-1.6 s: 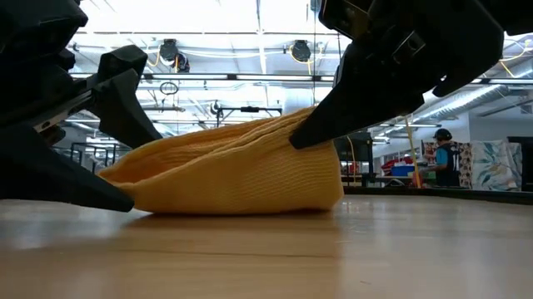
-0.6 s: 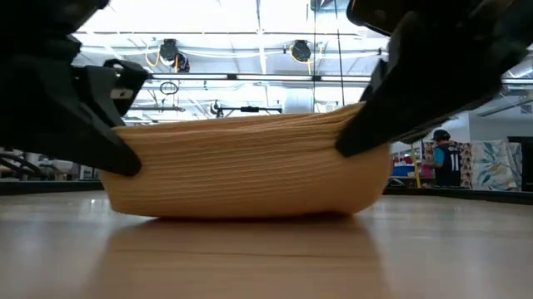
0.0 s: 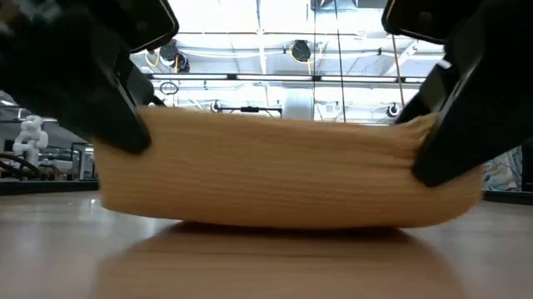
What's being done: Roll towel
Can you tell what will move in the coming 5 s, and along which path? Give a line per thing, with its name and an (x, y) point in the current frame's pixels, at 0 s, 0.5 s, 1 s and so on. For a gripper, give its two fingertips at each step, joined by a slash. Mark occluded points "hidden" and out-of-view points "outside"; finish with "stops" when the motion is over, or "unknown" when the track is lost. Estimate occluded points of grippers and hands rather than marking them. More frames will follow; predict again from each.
yellow waffle towel: (287, 172) (302, 193) (315, 208) (325, 204) (325, 205) (316, 184) (306, 158) (307, 198) (313, 217) (316, 223) (316, 223)
robot's left gripper: (131, 157)/(127, 155) (160, 183)/(158, 181) (165, 239)/(163, 238) (189, 224)/(187, 223) (190, 222)/(189, 220) (191, 222)/(190, 221) (150, 152)/(147, 148) (93, 177)/(87, 173) (187, 193)/(166, 171) (167, 177)/(119, 145) (105, 101)/outside
robot's right gripper: (442, 188)/(440, 189) (502, 182)/(499, 184) (463, 210)/(459, 213) (507, 191)/(462, 203) (462, 168)/(425, 178) (444, 162)/(407, 180) (506, 156)/(497, 162) (487, 143)/(485, 145) (515, 172)/(512, 173) (495, 175)/(493, 177) (482, 183)/(480, 184)

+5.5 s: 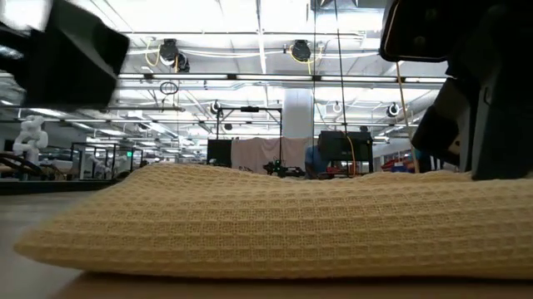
yellow waffle towel: (316, 223) (318, 224) (320, 225) (322, 226) (324, 227) (333, 227) (345, 224) (361, 216) (373, 212) (365, 211) (356, 211)
robot's left gripper: (109, 93)/outside (184, 159)/(2, 206) (186, 211)/(58, 277) (132, 101)/outside (182, 192)/(33, 289) (190, 212)/(66, 294) (189, 245)/(128, 295) (206, 249)/(164, 288) (224, 248)/(193, 277) (227, 245)/(195, 271) (228, 158)/(200, 148)
robot's right gripper: (484, 188)/(482, 189) (484, 189)/(483, 190) (485, 190)/(484, 191) (485, 191)/(483, 192) (484, 192)/(483, 194) (461, 187)/(457, 193) (457, 185)/(441, 201) outside/(469, 108) outside/(463, 158) outside/(468, 242) outside/(502, 255)

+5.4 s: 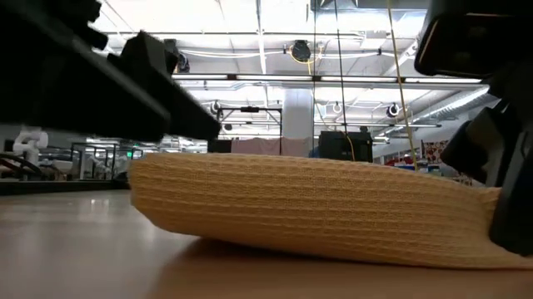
yellow waffle towel: (350, 210) (347, 208) (350, 207) (357, 208) (364, 208) (368, 208) (371, 207) (371, 205) (368, 205) (357, 203) (346, 201)
robot's left gripper: (216, 131)/(156, 129) (230, 134)/(150, 155) (229, 160)/(157, 200) (250, 199)/(227, 216) (242, 206)/(240, 206) (241, 234)/(242, 232) (233, 245)/(234, 243) (230, 249)/(231, 248) (229, 252)/(229, 250) stops
robot's right gripper: outside/(531, 284) (501, 233)/(497, 234) (490, 227)/(487, 228) (489, 225)/(486, 226) outside/(522, 215) outside/(515, 163) outside/(512, 157) outside outside outside/(479, 199) (507, 212)/(429, 187)

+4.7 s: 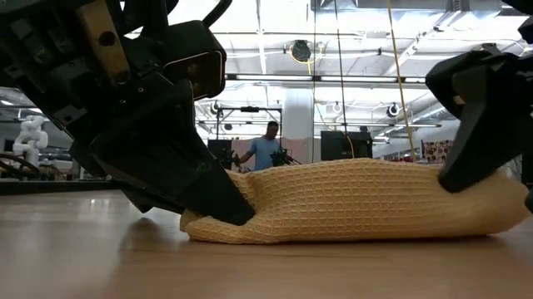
yellow waffle towel: (351, 202) (343, 201) (335, 200) (331, 198) (331, 198) (334, 200) (338, 204) (342, 207) (340, 208) (335, 209) (325, 210)
robot's left gripper: (228, 253)/(228, 252) (231, 250)/(231, 249) (246, 223)/(251, 214) (213, 123)/(202, 97) (239, 157)/(221, 165) (238, 162)/(211, 193) (242, 196)/(224, 235) (229, 226)/(224, 248) (216, 242)/(215, 243) (188, 233)/(187, 232) (183, 234)/(181, 232)
robot's right gripper: outside/(449, 188) (485, 220)/(424, 193) (477, 241)/(425, 219) (483, 248)/(433, 229) (479, 248)/(432, 230) (472, 247)/(430, 232) (470, 245)/(428, 231) (476, 235)/(430, 221) (498, 179)/(433, 160) outside/(443, 183) (468, 244)/(413, 215)

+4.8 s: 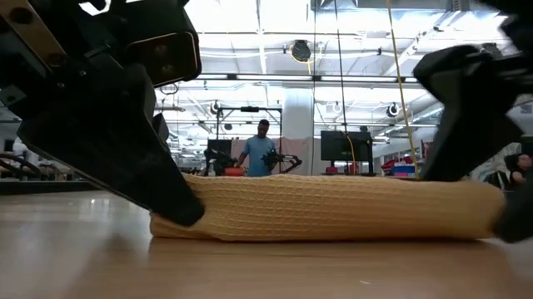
yellow waffle towel: (329, 209) (320, 211) (315, 212) (302, 204) (289, 197) (280, 192) (285, 194) (287, 196) (270, 188) (254, 190) (249, 198)
robot's left gripper: (186, 233)/(184, 231) (149, 250)/(144, 248) (136, 255)/(106, 249) (166, 74)/(112, 22) (163, 151)/(102, 161) (198, 196)/(178, 213) (182, 167)/(128, 201) (186, 219)/(154, 245) (112, 161)/(96, 154) (126, 199)/(118, 193) (130, 216)/(124, 211)
robot's right gripper: (498, 231)/(424, 192) (482, 250)/(445, 241) (487, 225)/(482, 226) (447, 207)/(445, 209) (382, 193)/(381, 195) (370, 179)/(370, 182) (371, 179)/(370, 182) (369, 180)/(368, 183) (406, 187)/(380, 199) (521, 112)/(426, 114) (437, 211)/(364, 153)

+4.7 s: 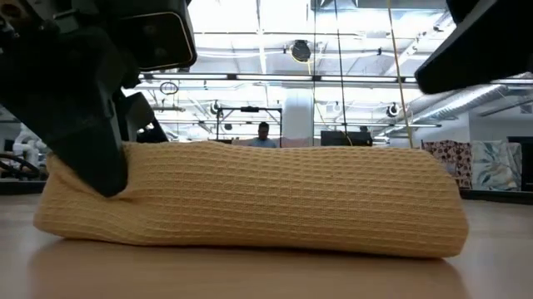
yellow waffle towel: (252, 198) (248, 199) (247, 200) (248, 203) (245, 203) (237, 199) (230, 196) (223, 195) (218, 198) (228, 200) (248, 202)
robot's left gripper: (127, 199)/(119, 194) (126, 223)/(121, 219) (137, 220)/(132, 215) (137, 220)/(133, 215) (137, 220)/(133, 216) (140, 220)/(136, 215) (152, 166)/(135, 149) (153, 65)/(98, 36) (163, 157)/(112, 176) (155, 211)/(148, 209) (169, 224)/(165, 220)
robot's right gripper: (528, 76)/(421, 87) (409, 215)/(348, 154) (339, 220)/(316, 163) (336, 254)/(320, 192) (321, 226)/(320, 175) (313, 256)/(321, 215) (315, 260)/(318, 253) (322, 271)/(326, 269) (305, 270)/(310, 271) (335, 252)/(335, 249) outside/(408, 68)

